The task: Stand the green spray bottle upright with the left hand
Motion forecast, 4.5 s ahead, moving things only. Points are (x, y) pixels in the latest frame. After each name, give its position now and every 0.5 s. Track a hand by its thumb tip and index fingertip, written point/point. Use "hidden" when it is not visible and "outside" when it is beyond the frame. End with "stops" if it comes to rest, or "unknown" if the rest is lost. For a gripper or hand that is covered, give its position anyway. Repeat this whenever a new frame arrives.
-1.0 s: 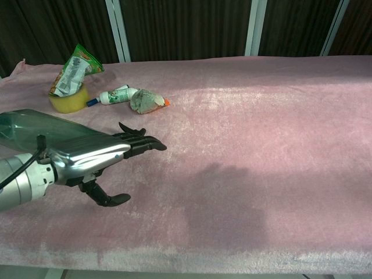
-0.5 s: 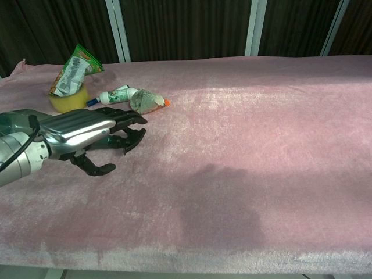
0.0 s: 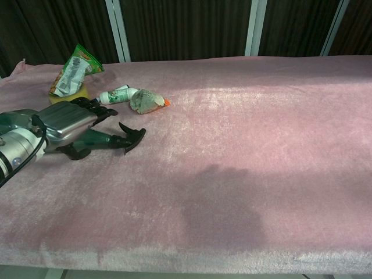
green spray bottle: (59, 134) (58, 133) (56, 133) (63, 117) (60, 84) (76, 95) (80, 92) (79, 94) (73, 93) (69, 94)
left robot hand: (91, 151)/(118, 113) (83, 153)/(100, 131) (82, 148)/(95, 131) (85, 123)/(94, 100) (72, 72)/(71, 43) (76, 69)/(71, 43) (76, 71)/(70, 45) (76, 75)/(74, 49) (67, 82)/(68, 45) (54, 87)/(49, 33)

